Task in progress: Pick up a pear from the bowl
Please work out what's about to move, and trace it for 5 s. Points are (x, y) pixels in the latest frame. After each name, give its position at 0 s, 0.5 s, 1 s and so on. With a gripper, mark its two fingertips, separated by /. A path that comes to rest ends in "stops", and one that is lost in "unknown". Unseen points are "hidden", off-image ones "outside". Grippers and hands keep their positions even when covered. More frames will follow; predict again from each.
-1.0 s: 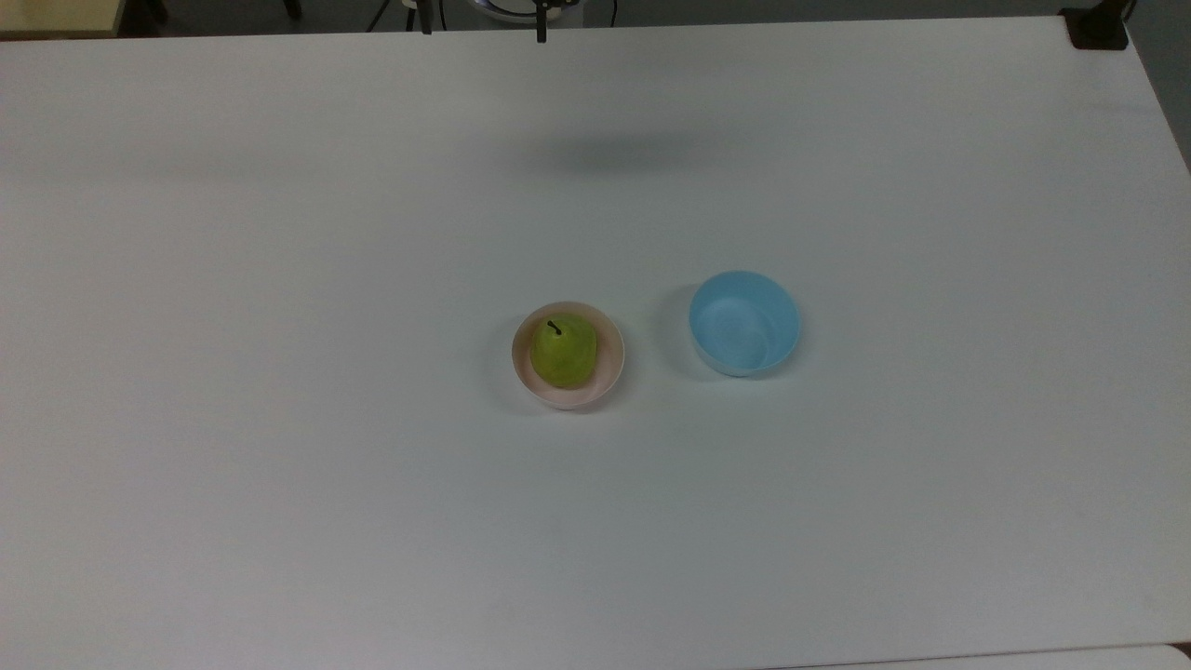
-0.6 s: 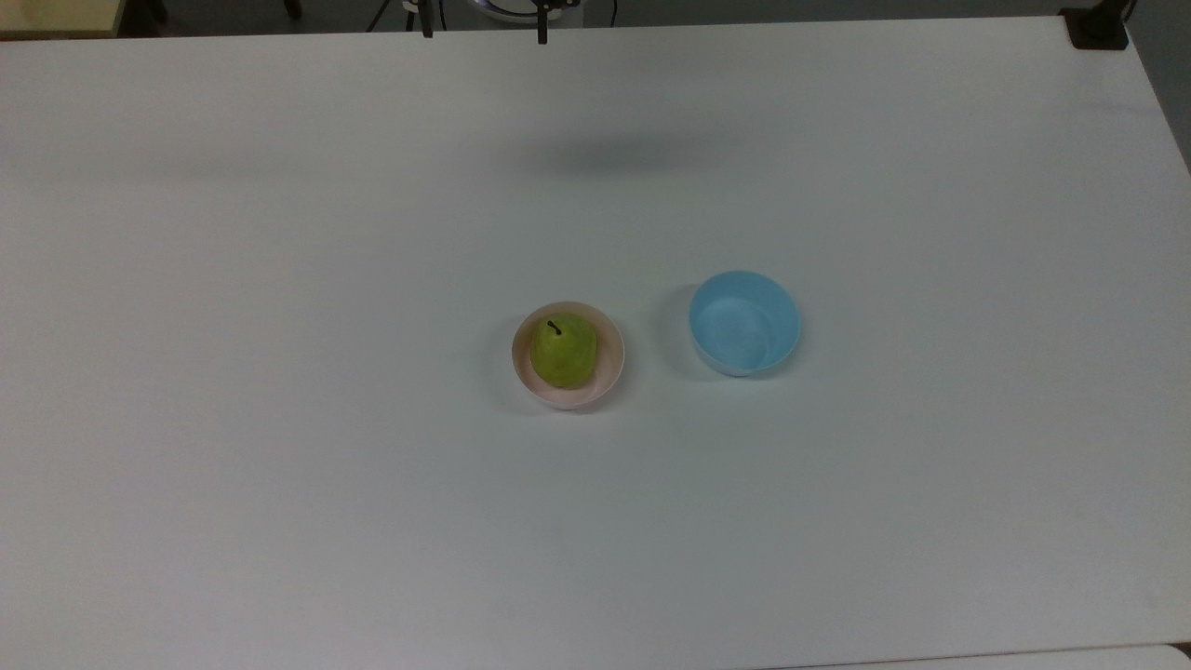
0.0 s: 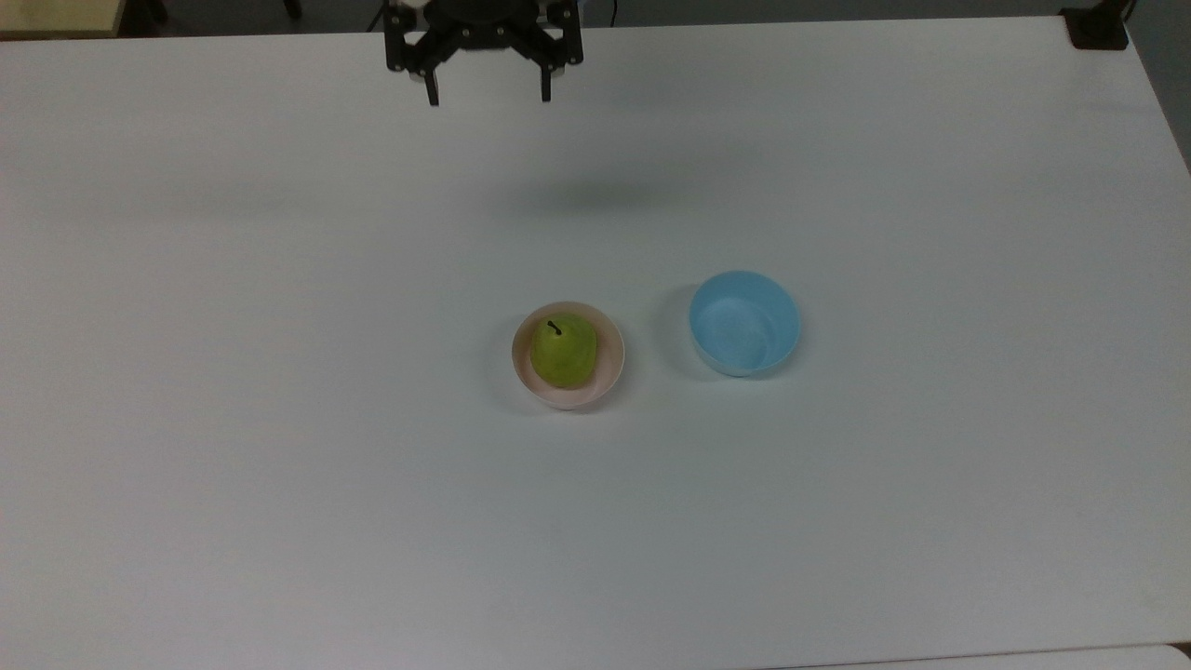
green pear: (564, 352) (564, 352) (564, 352) (564, 352) (564, 352) (569, 353) (573, 355) (548, 334) (461, 328) (372, 349) (352, 378)
black two-finger gripper: (434, 104)/(545, 100) (447, 216)/(551, 210) (454, 264)/(554, 258) (477, 301)/(571, 293) (518, 343)/(607, 332) (535, 360)/(605, 350) (541, 365)/(601, 357) (514, 343)/(578, 337) (426, 336)/(494, 334) (336, 353)/(403, 357) (316, 381)/(382, 385)

